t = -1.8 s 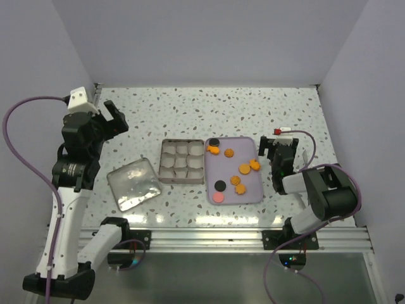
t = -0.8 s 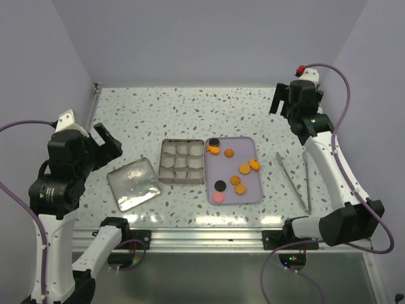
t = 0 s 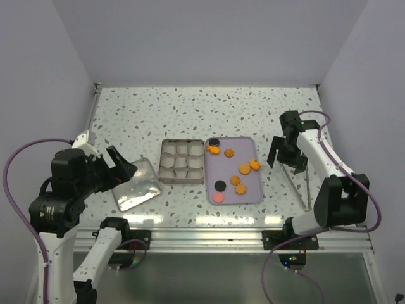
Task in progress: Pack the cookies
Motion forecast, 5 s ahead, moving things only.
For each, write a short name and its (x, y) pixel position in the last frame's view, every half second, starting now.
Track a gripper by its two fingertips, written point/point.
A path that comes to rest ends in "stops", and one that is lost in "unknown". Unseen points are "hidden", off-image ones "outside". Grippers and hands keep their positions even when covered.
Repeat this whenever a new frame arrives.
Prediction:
metal tongs: (299, 181) (298, 181) (283, 175) (275, 147) (270, 139) stops
robot's left gripper: (115, 175)/(136, 167) (117, 167)/(137, 157) (120, 163)/(139, 152) (122, 157)/(140, 146) (123, 155)/(141, 144) (125, 151)/(143, 141) (129, 154)/(149, 145) (127, 154)/(147, 145) (125, 154)/(145, 145) (126, 154)/(145, 145) (129, 153)/(148, 144)
robot's right gripper: (273, 168)/(294, 173) (274, 160)/(282, 162) (275, 153)/(275, 153) (265, 125)/(265, 125) (246, 116)/(264, 118) (262, 123)/(284, 127) (258, 153)/(279, 158) (258, 153)/(276, 159) (259, 147)/(277, 153) (265, 145)/(282, 151) (258, 137)/(274, 144)

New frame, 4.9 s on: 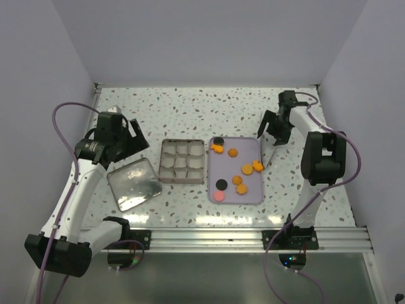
metal tongs: (270, 139) (270, 139) (270, 139) (270, 139) (270, 139) (269, 140) (272, 135) (273, 135) (277, 137) (276, 147) (264, 152)
robot's left gripper: (128, 153)/(148, 144) (130, 153)/(149, 144) (134, 152)/(153, 144) (134, 152)/(154, 144) (134, 152)/(153, 144) (133, 152)/(153, 144) (133, 152)/(153, 145) (133, 156)/(152, 148) (134, 158)/(154, 150) (136, 159)/(155, 151) (134, 164)/(153, 157)
robot's right gripper: (259, 138)/(274, 145) (264, 136)/(280, 141) (261, 132)/(281, 137) (260, 146)/(280, 151) (259, 149)/(275, 154) (263, 150)/(269, 152) (267, 139)/(276, 141) (267, 141)/(275, 144) (275, 138)/(281, 141) (272, 154)/(280, 158) (257, 163)/(267, 167)

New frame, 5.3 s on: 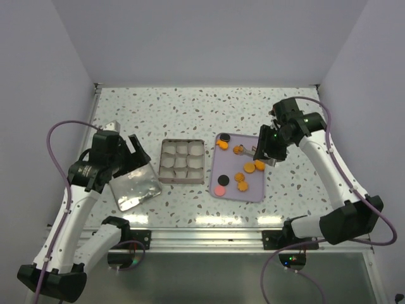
metal tongs: (257, 155) (252, 154) (247, 153) (245, 152) (240, 138) (220, 135) (211, 140) (212, 136) (228, 138) (235, 145) (233, 146)
orange swirl cookie: (238, 150) (238, 150) (238, 150) (238, 149) (230, 136) (207, 135) (197, 145) (197, 148) stops
robot's right gripper: (255, 158)/(265, 161) (248, 156)/(258, 157) (243, 155)/(253, 156) (243, 156)/(252, 156) (242, 140)/(250, 140) (215, 141)/(223, 140) (208, 146)/(216, 145) (206, 144)/(217, 144) (233, 139)/(244, 140) (235, 152)/(245, 153) (232, 153)/(240, 153)

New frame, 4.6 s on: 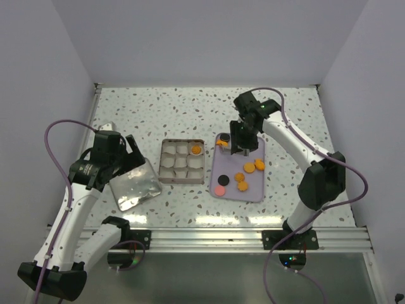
metal tongs: (234, 147) (233, 146) (227, 135) (195, 141) (193, 144) (191, 146) (191, 146) (207, 138) (236, 148) (229, 147) (227, 145)
orange fish cookie: (222, 144) (223, 143) (217, 134) (182, 139) (182, 145) (182, 147) stops
robot's left gripper: (123, 168)/(144, 158) (122, 168)/(143, 158) (124, 166)/(144, 156) (122, 162)/(143, 153) (118, 162)/(140, 153) stops
robot's right gripper: (233, 153)/(243, 153) (231, 150)/(239, 150) (225, 138)/(232, 138) (195, 147)/(202, 146) (193, 149)/(199, 148) (191, 150)/(199, 149) (190, 150)/(200, 149) (209, 141)/(221, 140) (235, 154)/(246, 154) (228, 154)/(239, 153) (226, 147)/(236, 146)

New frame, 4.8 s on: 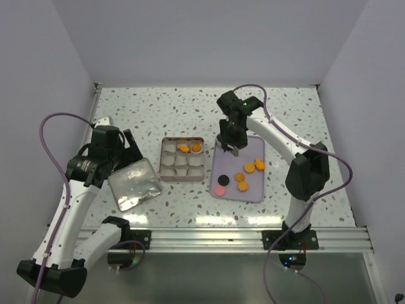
metal tongs: (227, 146) (228, 143) (228, 133) (202, 131) (178, 138) (178, 140) (177, 142) (178, 138) (211, 158) (239, 178) (235, 180)
black sandwich cookie: (221, 139) (223, 138) (222, 130) (191, 129) (164, 138) (167, 142) (169, 146) stops
robot's right gripper: (226, 150)/(236, 150) (228, 146)/(237, 146) (229, 140)/(237, 140) (213, 128)/(221, 128) (179, 142)/(186, 142) (178, 145)/(186, 144) (177, 145)/(187, 145) (177, 141)/(187, 140) (212, 153)/(223, 152) (241, 185)/(252, 184) (236, 185)/(247, 183)

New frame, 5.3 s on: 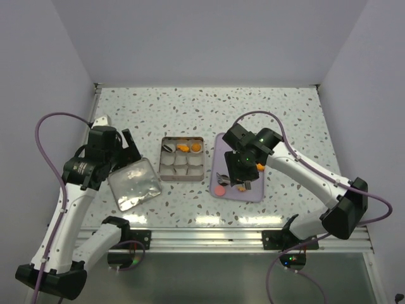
metal tongs: (234, 181) (227, 171) (219, 151) (204, 140) (187, 149) (179, 154) (179, 152) (193, 158) (232, 181) (231, 190) (227, 194)
black sandwich cookie: (223, 181) (219, 168) (210, 144) (194, 132) (177, 146) (169, 155) (168, 159) stops
robot's left gripper: (114, 161)/(138, 152) (114, 163)/(137, 153) (111, 163)/(135, 154) (108, 161)/(133, 151) (106, 157)/(131, 148) (106, 156)/(131, 146) (106, 155)/(131, 145) (105, 155)/(130, 146) (108, 158)/(132, 149) (110, 159)/(134, 150) (109, 163)/(133, 154)
robot's right gripper: (232, 184)/(243, 182) (230, 187)/(240, 185) (228, 175)/(236, 173) (199, 141)/(207, 140) (183, 156)/(190, 154) (179, 159)/(188, 157) (179, 159)/(188, 157) (189, 153)/(199, 150) (233, 188)/(243, 185) (228, 194)/(238, 191) (227, 198)/(237, 194)

